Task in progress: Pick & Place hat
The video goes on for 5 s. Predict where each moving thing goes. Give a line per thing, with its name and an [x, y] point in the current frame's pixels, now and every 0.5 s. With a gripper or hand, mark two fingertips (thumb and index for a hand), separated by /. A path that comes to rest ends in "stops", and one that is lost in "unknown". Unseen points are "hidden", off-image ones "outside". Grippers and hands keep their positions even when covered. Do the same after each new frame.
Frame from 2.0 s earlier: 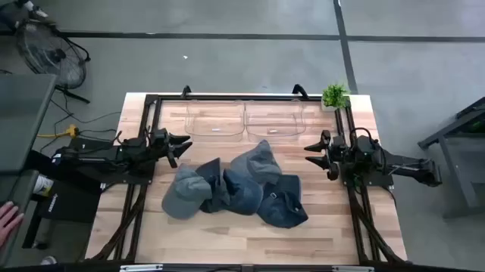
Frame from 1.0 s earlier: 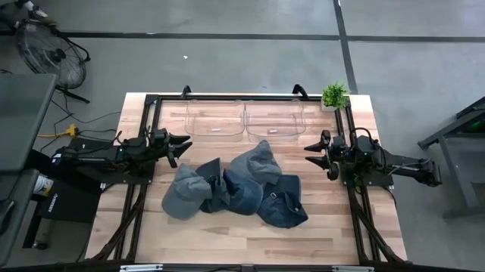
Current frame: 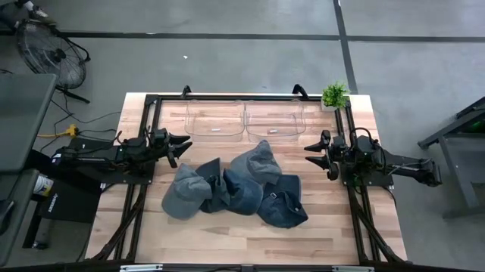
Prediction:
robot's left gripper: [190, 138]/[192, 143] [190, 138]/[192, 143] [188, 134]/[189, 139] [185, 128]/[186, 133] [186, 128]/[190, 133] [185, 152]/[191, 158] [184, 170]/[194, 176] [178, 176]/[188, 184] [182, 181]/[193, 190] [181, 181]/[190, 188] [184, 187]/[184, 188]

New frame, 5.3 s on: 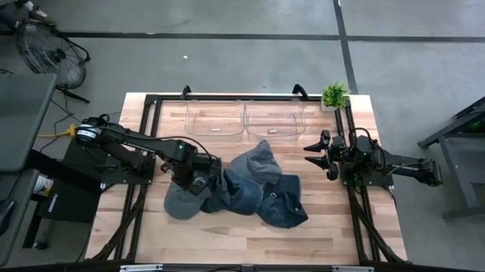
grey baseball cap: [186, 194] [195, 170] [203, 146] [222, 109] [215, 102] [209, 113] [208, 114] [209, 115] stops
robot's left gripper: [184, 188]/[184, 188] [187, 168]/[187, 168] [200, 144]/[200, 144] [221, 105]/[221, 105] [211, 101]/[211, 101] [207, 109]/[207, 109] [205, 114]/[205, 114] [210, 114]/[209, 116] [210, 105]/[209, 115] [215, 91]/[215, 102] [211, 85]/[214, 94]

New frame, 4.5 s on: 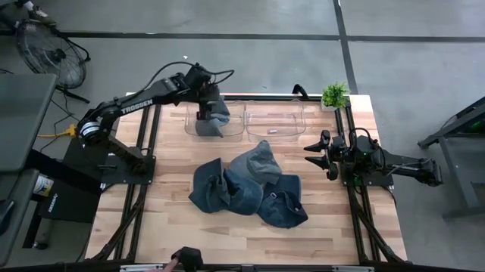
robot's left gripper: [215, 91]/[215, 102] [211, 85]/[214, 94] [207, 81]/[213, 84] [210, 86]/[218, 85] [211, 81]/[219, 79] [217, 97]/[225, 97] [216, 107]/[224, 109] [217, 110]/[224, 115] [220, 108]/[225, 115] [230, 105]/[232, 114] [239, 127]/[241, 137]

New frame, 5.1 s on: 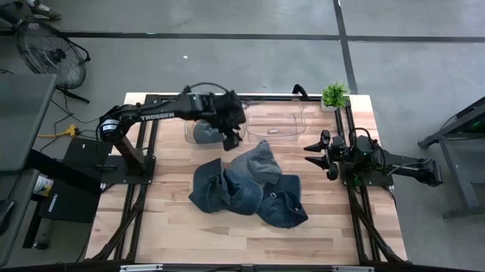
grey baseball cap: [257, 164] [257, 164] [257, 164] [257, 164] [257, 164] [257, 164] [257, 162] [257, 158] [255, 149] [248, 134] [245, 123]
robot's left gripper: [240, 131]/[242, 141] [251, 151]/[253, 162] [251, 154]/[255, 166] [252, 152]/[256, 169] [252, 157]/[256, 172] [253, 161]/[255, 167] [252, 164]/[252, 165] [258, 154]/[258, 154] [256, 143]/[256, 143] [246, 122]/[246, 122] [242, 109]/[242, 109]

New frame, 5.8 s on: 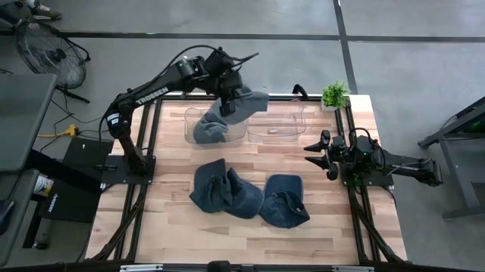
grey baseball cap: [211, 127] [211, 127] [211, 127] [211, 127] [211, 127] [203, 123] [197, 120] [194, 117] [191, 116] [196, 121] [200, 119]
grey baseball cap: [240, 105] [239, 97] [236, 103] [226, 116] [219, 116] [215, 115] [212, 114] [206, 111] [203, 111] [208, 118] [212, 116]
clear plastic bin: [215, 125] [215, 125] [215, 125] [215, 125] [215, 125] [207, 122] [200, 119] [197, 117] [194, 115] [199, 119] [202, 118]
hand on the left: outside [232, 270]/[207, 255] [199, 270]/[180, 266] outside outside outside outside outside [133, 270]/[128, 264] outside outside
robot's left gripper: [239, 96]/[239, 96] [238, 91]/[238, 91] [234, 96]/[234, 96] [223, 110]/[223, 110] [214, 110]/[214, 110] [209, 115]/[209, 115] [212, 109]/[212, 109] [203, 109]/[203, 109] [198, 114]/[198, 114] [213, 126]/[213, 126] [214, 117]/[214, 117]

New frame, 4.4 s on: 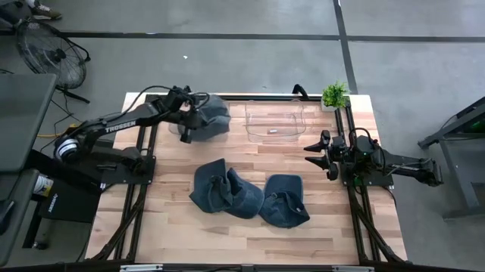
grey baseball cap: [208, 118] [211, 116] [215, 115] [217, 112] [218, 109] [219, 107] [220, 107] [222, 106] [227, 105] [229, 100] [232, 100]
hand on the right: outside outside outside outside outside outside outside outside outside [299, 270]/[299, 263] [286, 270]/[293, 268]
robot's left gripper: [208, 125]/[208, 125] [214, 118]/[214, 118] [215, 117]/[215, 117] [214, 114]/[214, 114] [214, 104]/[214, 104] [215, 103]/[215, 103] [216, 103]/[216, 103] [218, 103]/[218, 103] [223, 97]/[223, 97] [223, 91]/[223, 91] [226, 93]/[226, 93]
robot's right gripper: [306, 158]/[304, 150] [306, 158]/[304, 150] [306, 158]/[304, 150] [306, 158]/[304, 150] [308, 142]/[308, 135] [305, 127]/[307, 124] [272, 107]/[276, 104] [255, 101]/[258, 101] [255, 100]/[256, 91] [252, 95]/[254, 82] [248, 101]/[250, 88]

